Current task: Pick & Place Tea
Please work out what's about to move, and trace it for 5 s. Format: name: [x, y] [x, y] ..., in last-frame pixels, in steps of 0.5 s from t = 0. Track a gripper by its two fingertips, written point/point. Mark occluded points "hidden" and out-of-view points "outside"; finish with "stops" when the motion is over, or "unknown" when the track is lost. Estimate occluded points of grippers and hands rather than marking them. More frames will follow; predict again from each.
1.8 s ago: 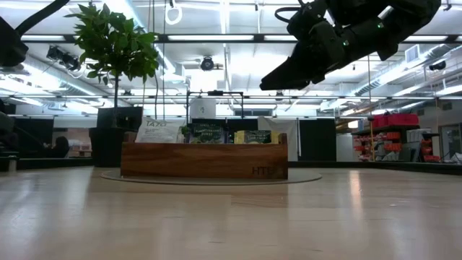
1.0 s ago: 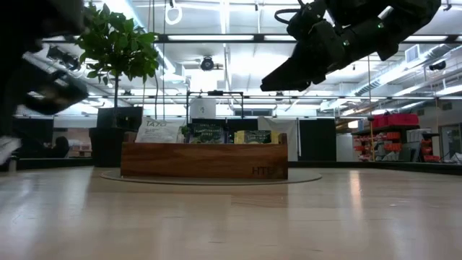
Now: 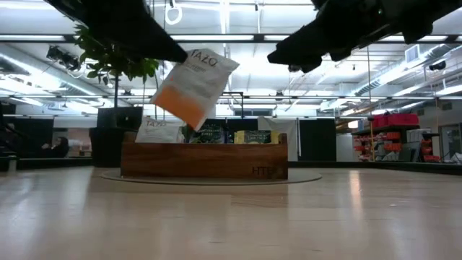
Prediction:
white and orange Tazo tea packet: [195, 88] [215, 75] [205, 73] [195, 61] [183, 43] [171, 74] [158, 106] [160, 114] [157, 134] [156, 139] [156, 140]
robot's left gripper: [183, 59]/[183, 59] [202, 48]/[202, 48] [201, 47]/[201, 47] [178, 32]/[178, 32] [168, 22]/[168, 22] [146, 61]/[146, 61] [142, 83]/[142, 83] [150, 100]/[150, 100] [149, 120]/[149, 120] [151, 121]/[151, 121] [146, 126]/[146, 124]
robot's right gripper: [276, 50]/[268, 60] [267, 42]/[259, 54] [269, 55]/[262, 65] [272, 59]/[264, 69] [274, 65]/[266, 73] [273, 74]/[266, 80] [271, 77]/[265, 83] [269, 79]/[264, 85] [266, 83]/[262, 87] stops

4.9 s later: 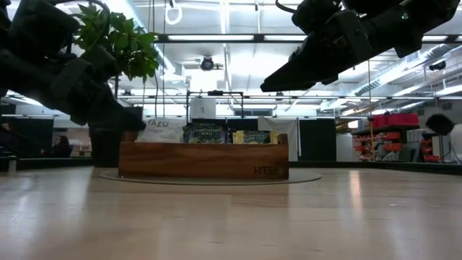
robot's left gripper: [146, 129]/[145, 128] [149, 85]/[147, 82] [135, 69]/[134, 67] [123, 67]/[122, 65] [119, 61]/[119, 60] [110, 56]/[110, 56] [104, 36]/[103, 36] [103, 56]/[102, 55] stops
robot's right gripper: [266, 83]/[261, 88] [260, 72]/[257, 76] [268, 42]/[268, 42] [317, 48]/[317, 48] [344, 58]/[344, 58] [358, 65]/[358, 65] [362, 64]/[362, 64] stops

